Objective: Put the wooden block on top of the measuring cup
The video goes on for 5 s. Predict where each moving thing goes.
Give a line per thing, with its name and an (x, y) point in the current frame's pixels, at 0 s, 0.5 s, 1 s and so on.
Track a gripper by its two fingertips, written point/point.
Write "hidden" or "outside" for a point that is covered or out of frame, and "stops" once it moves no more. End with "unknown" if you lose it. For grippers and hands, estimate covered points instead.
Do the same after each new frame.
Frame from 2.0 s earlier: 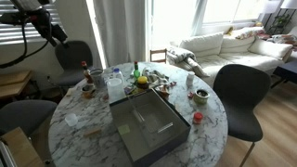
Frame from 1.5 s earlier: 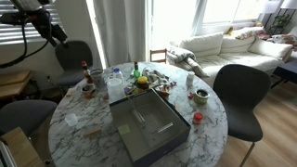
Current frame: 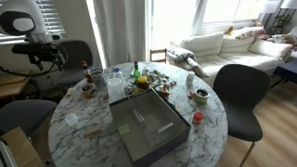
light wooden block: (70, 92) (70, 92) (70, 92) (70, 92) (70, 92) (70, 92) (70, 92) (70, 91) (62, 88) (45, 89) (41, 91)
gripper: (61, 71)/(44, 71) (63, 72)/(46, 72) (67, 84)/(51, 84) (69, 90)/(54, 90) (74, 91)/(63, 92) (77, 91)/(65, 92) (77, 93)/(66, 94) (75, 92)/(70, 93) (66, 90)/(61, 90) (50, 90)/(44, 89) (50, 90)/(44, 90)

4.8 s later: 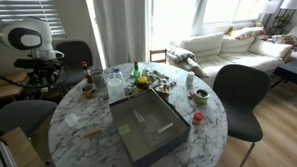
light wooden block: (44, 89) (39, 95) (47, 102) (52, 106) (57, 107) (65, 112) (69, 115) (72, 115) stops
gripper: (50, 89)/(44, 89) (51, 95)/(45, 94) (53, 113)/(47, 112) (65, 104)/(59, 104) (67, 107)/(60, 107) (72, 112)/(65, 113) (73, 116)/(66, 117) (77, 115)/(70, 116) stops

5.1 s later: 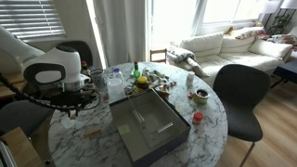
light wooden block: (73, 114) (71, 116) (70, 117) (70, 116) (66, 117) (65, 117) (65, 118) stops
gripper: (77, 115)/(70, 116) (74, 118)/(68, 119) (74, 118)/(67, 119) (74, 117)/(68, 118) (69, 119)/(62, 120) (68, 119)/(62, 120) (70, 120)/(59, 121) (77, 117)/(56, 119) (78, 117)/(56, 119) (83, 120)/(64, 118) (88, 124)/(71, 118)

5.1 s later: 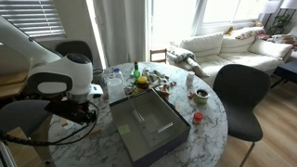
light wooden block: (92, 132) (92, 132) (92, 132) hidden hidden hidden (75, 117) (66, 115) stops
gripper: (88, 125)/(72, 119) (89, 132)/(75, 124) (94, 135)/(81, 126) (92, 137)/(85, 132) (92, 136)/(88, 133) (89, 132)/(84, 131) (81, 120)/(75, 120) (69, 121)/(62, 122) stops

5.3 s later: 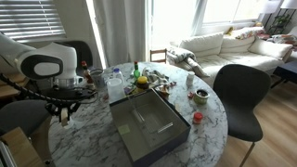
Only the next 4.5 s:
gripper: (68, 120)/(61, 121) (68, 120)/(61, 122) (71, 119)/(57, 122) (75, 115)/(53, 117) (76, 114)/(54, 117) (79, 110)/(58, 114) (84, 100)/(63, 99) (75, 95)/(55, 89) (59, 93)/(36, 85) unknown

